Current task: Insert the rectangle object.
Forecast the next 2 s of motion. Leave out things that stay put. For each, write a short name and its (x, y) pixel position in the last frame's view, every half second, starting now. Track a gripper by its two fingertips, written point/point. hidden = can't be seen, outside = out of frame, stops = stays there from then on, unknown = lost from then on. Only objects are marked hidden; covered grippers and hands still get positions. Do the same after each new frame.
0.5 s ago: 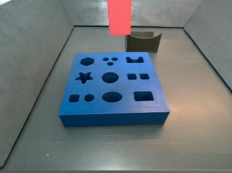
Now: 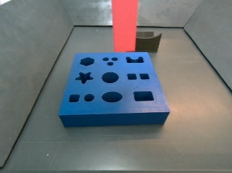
red rectangular block: (125, 12) (137, 31) (145, 46) (149, 58) (151, 65)
robot gripper: outside (128, 23)/(160, 22) (131, 33)/(163, 33) (137, 51)/(167, 50) (140, 61)/(169, 60)

